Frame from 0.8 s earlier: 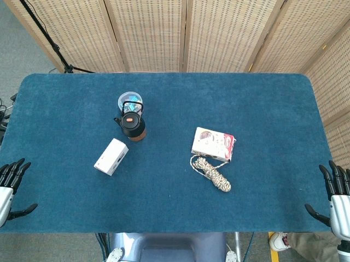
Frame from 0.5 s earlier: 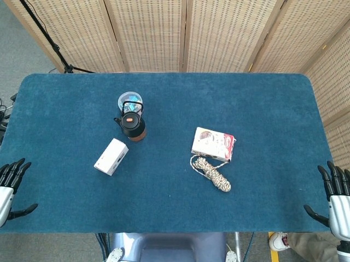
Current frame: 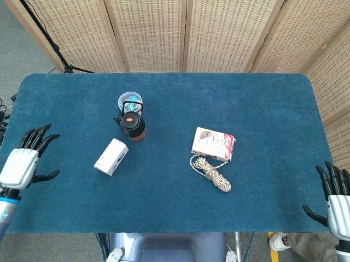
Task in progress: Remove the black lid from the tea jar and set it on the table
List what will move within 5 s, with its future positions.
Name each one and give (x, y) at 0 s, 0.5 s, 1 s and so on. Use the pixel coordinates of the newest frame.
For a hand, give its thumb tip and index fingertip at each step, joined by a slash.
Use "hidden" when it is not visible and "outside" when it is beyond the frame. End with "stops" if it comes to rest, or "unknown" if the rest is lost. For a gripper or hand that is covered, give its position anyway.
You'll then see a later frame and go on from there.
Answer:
black round lid with orange knob: (130, 120) (130, 120) (130, 120) (130, 120) (130, 120) (130, 120) (130, 119) (137, 127) (150, 152) (153, 169) (153, 171)
left robot hand: (59, 171)/(60, 135) (90, 125)/(92, 112) (121, 120)/(120, 113) (127, 123)/(128, 115) (128, 123)/(129, 116) (128, 122)/(130, 116) (127, 120)/(129, 115) (134, 129)/(136, 123) (147, 153)/(150, 148) (150, 170)/(154, 165) (150, 173)/(154, 168)
right robot hand: (304, 206)/(316, 166) (304, 201)/(316, 161) (306, 198)/(320, 159) (309, 199)/(323, 159) stops

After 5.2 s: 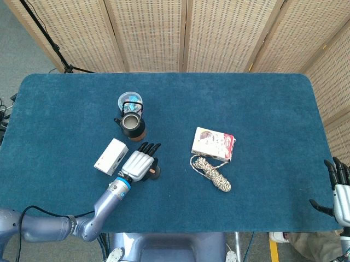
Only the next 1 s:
left robot hand: (150, 174)/(154, 168) (148, 175)/(161, 148) (109, 165)/(115, 126)

